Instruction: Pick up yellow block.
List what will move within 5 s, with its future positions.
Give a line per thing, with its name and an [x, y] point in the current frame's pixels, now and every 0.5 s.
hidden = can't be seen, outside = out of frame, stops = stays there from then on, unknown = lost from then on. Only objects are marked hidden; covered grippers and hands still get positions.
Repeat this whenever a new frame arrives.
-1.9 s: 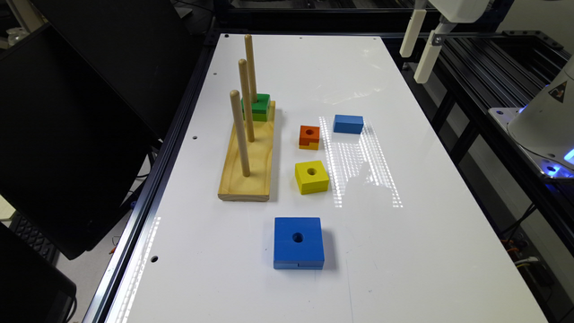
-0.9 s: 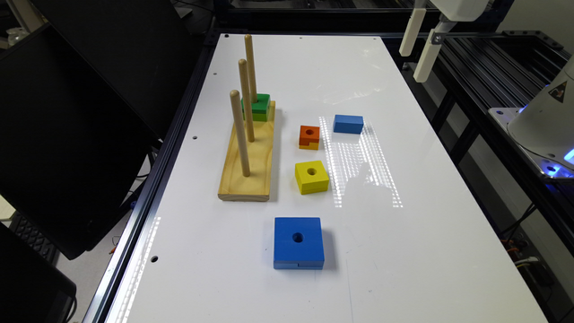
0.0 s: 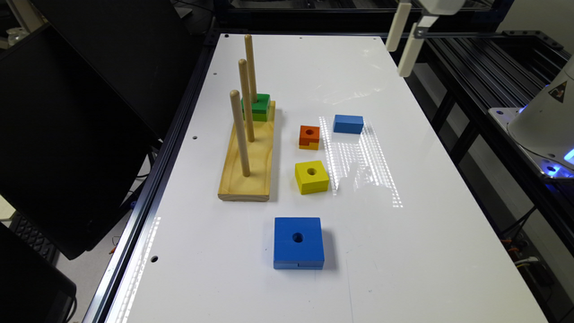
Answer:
gripper: [395, 57] [372, 58] [355, 60] [346, 62] [340, 73] [337, 76] [337, 79] [337, 79] [327, 95] [323, 97] [315, 117]

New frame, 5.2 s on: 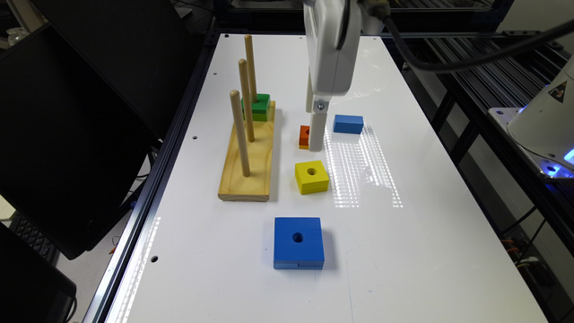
gripper: [315, 123] [314, 132] [309, 141] [307, 157] [307, 158] [311, 161] [314, 163] [315, 170] [314, 175] stops

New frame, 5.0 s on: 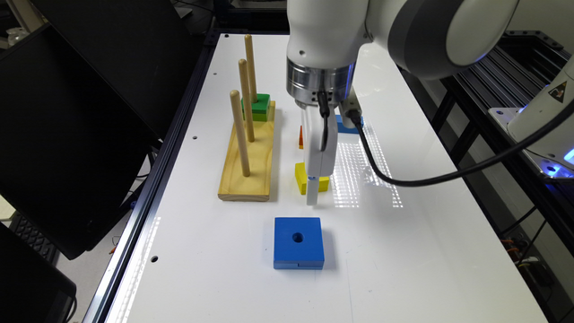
yellow block: [311, 178] [311, 178] [311, 178] [310, 179] [310, 179] [310, 179] [311, 179] [311, 179] [311, 174] [312, 165] [312, 155]
gripper: [311, 176] [310, 178] [310, 178] [310, 178] [310, 178] [310, 178] [310, 178] [311, 178] [311, 178] [310, 177] [313, 155]

